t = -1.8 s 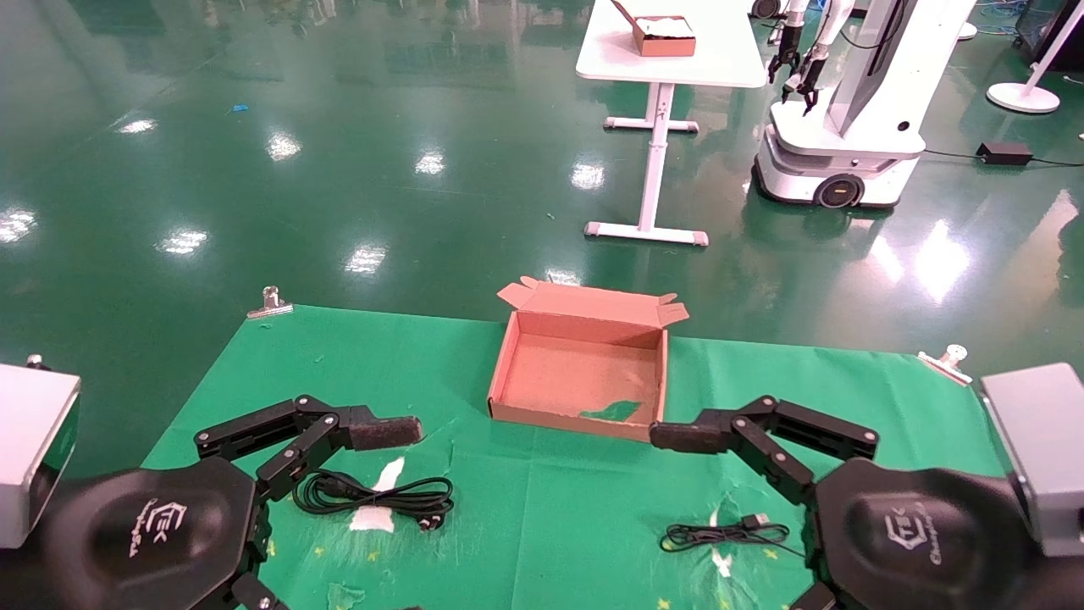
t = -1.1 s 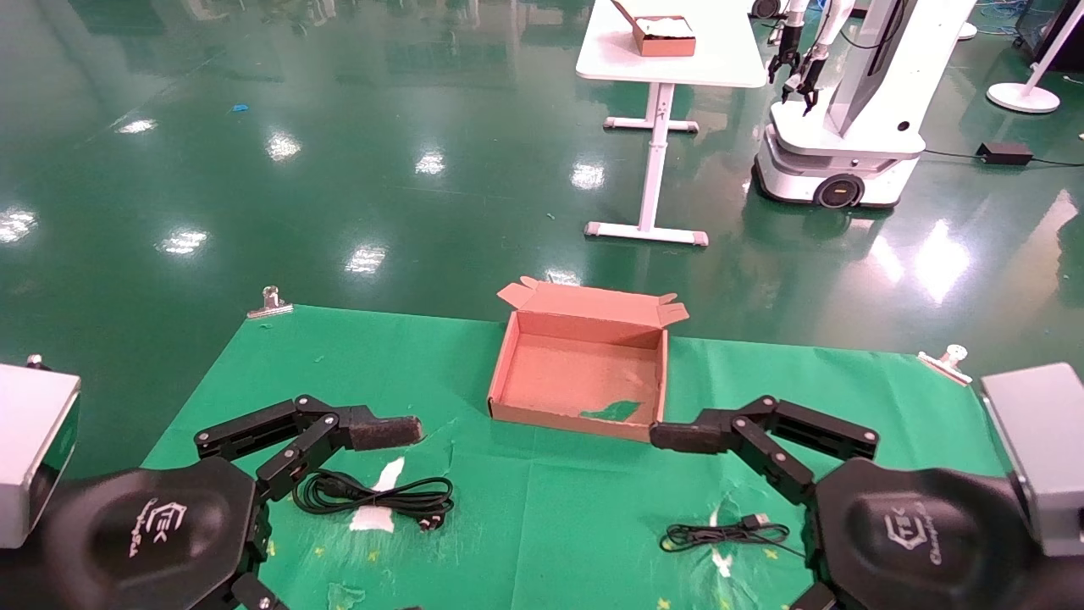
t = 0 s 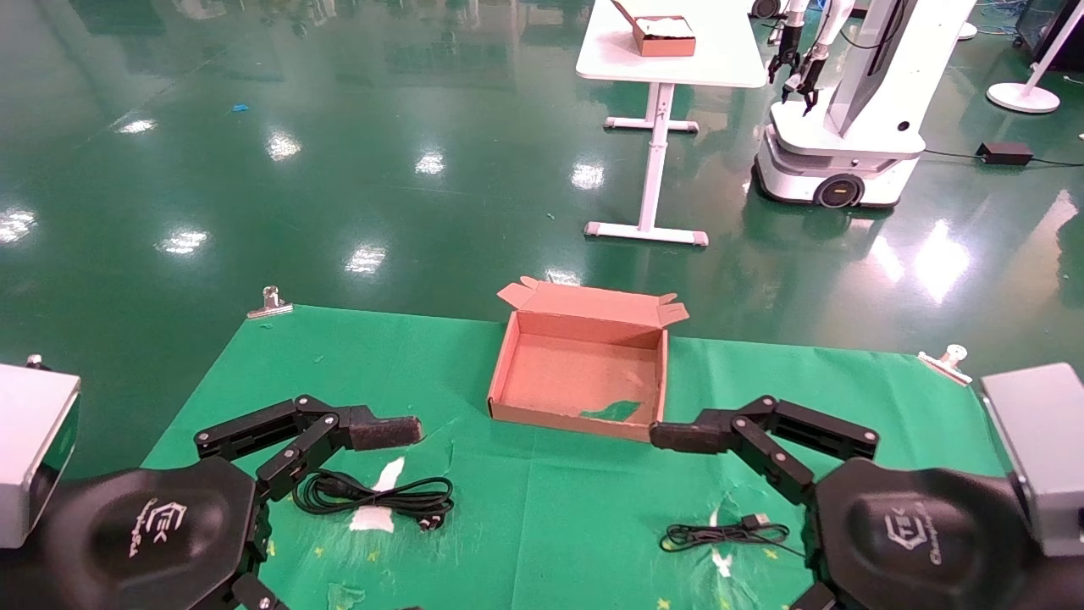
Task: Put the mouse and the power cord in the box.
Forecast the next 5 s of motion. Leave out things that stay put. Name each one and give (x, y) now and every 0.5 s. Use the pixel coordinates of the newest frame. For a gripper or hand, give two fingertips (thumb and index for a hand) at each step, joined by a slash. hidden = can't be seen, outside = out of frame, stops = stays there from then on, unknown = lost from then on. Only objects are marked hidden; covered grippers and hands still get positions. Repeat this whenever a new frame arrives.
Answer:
robot's left gripper: (409, 596)/(411, 442) (410, 596)/(411, 442) outside/(423, 462) (422, 600)/(430, 490) (394, 544)/(404, 468) (378, 525)/(392, 457) (366, 514)/(380, 449) (360, 508)/(373, 444) (358, 506)/(372, 445) (365, 497)/(375, 453) (372, 485)/(376, 466)
robot's right gripper: outside/(673, 488) outside/(673, 488) outside/(701, 512) outside/(757, 550) outside/(790, 536) (794, 599)/(768, 522) (778, 577)/(754, 504) (773, 570)/(750, 499) (769, 565)/(749, 501) (762, 555)/(749, 512) (756, 542)/(751, 527)

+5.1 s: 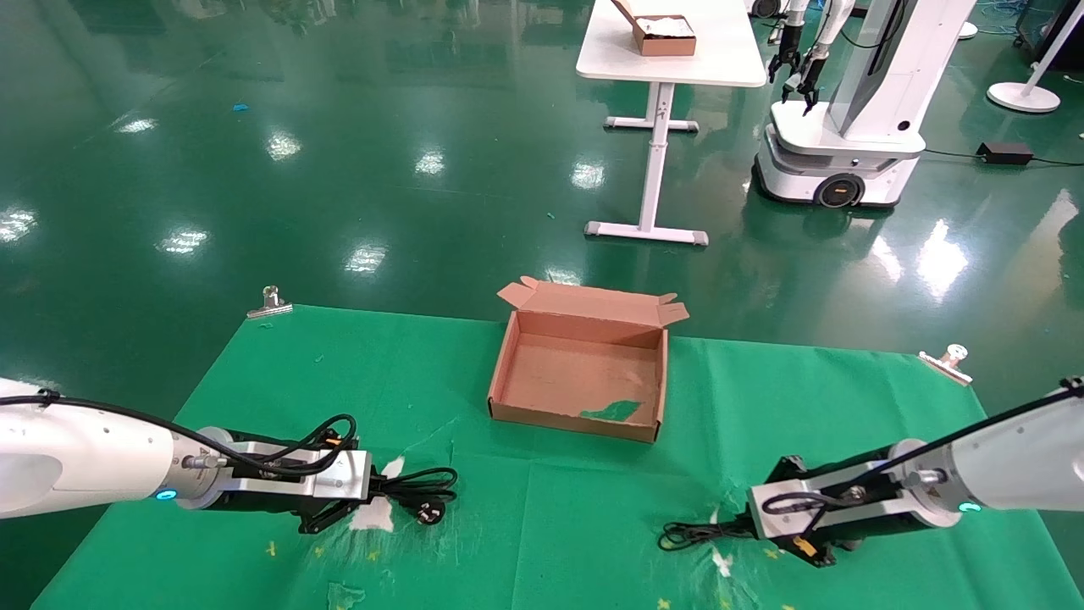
black coiled power cord: (381, 491) (382, 447) (383, 403) (410, 254) (532, 173) (556, 177) (543, 200) (529, 225) (549, 281) (603, 356) (606, 358)
black wired mouse: (849, 512) (831, 485) (814, 459) (751, 315) (619, 326) (641, 354) (639, 368) (632, 385) stops
robot's left gripper: (372, 483)/(375, 467) (376, 473)/(377, 466) (376, 396)/(375, 390) (412, 263)/(410, 256) (518, 180)/(515, 173) (544, 184)/(542, 178) (532, 210)/(529, 204) (521, 227)/(519, 221) (539, 290)/(538, 284) (592, 356)/(590, 350) (599, 360)/(596, 355)
robot's right gripper: (755, 541)/(751, 528) (758, 517)/(756, 511) (775, 406)/(774, 400) (739, 270)/(738, 264) (647, 261)/(647, 255) (633, 295)/(633, 290) (617, 322)/(617, 318) (605, 337)/(607, 329) (639, 315)/(645, 288) (736, 261)/(746, 200) (805, 227)/(819, 148)

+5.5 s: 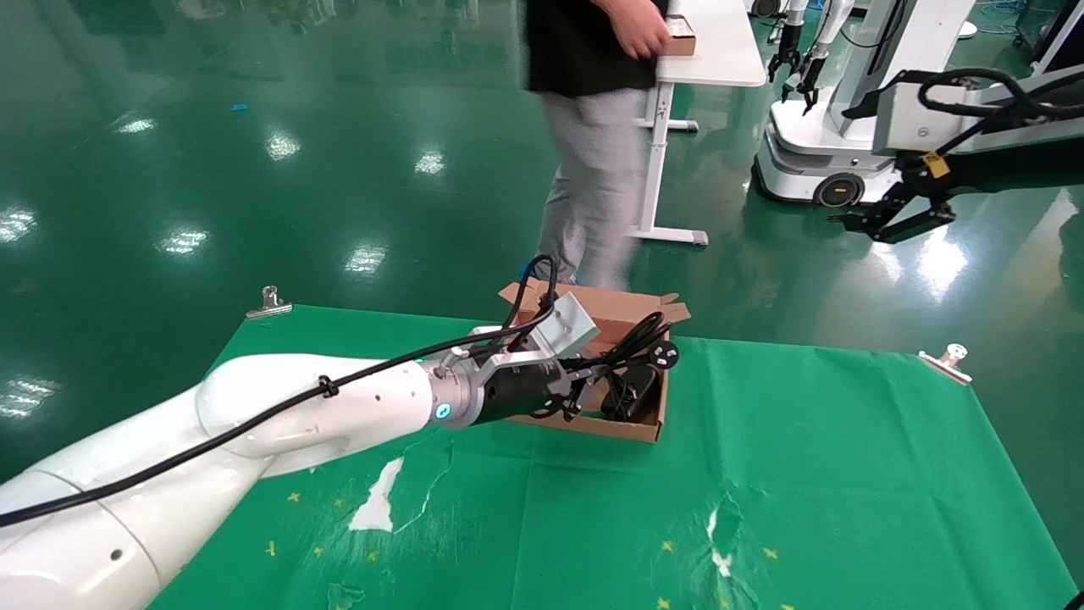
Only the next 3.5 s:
black coiled power cord: (610, 361) (588, 344) (584, 373) stops
human hand: (669, 37)/(659, 54) (1047, 42)/(1026, 75) outside outside outside outside outside outside
robot's left gripper: (595, 359)/(592, 354) (585, 346)/(582, 342) (585, 347)/(579, 339) (597, 384)/(578, 360) (594, 410)/(560, 367) (553, 430)/(520, 365) (467, 513)/(452, 399) outside/(403, 458)
robot's right gripper: (844, 221)/(858, 139) (846, 222)/(859, 141) (845, 223)/(858, 142) (779, 260)/(796, 183) (710, 319)/(732, 241) (676, 394)/(696, 306) (669, 536)/(677, 412) outside/(673, 508)

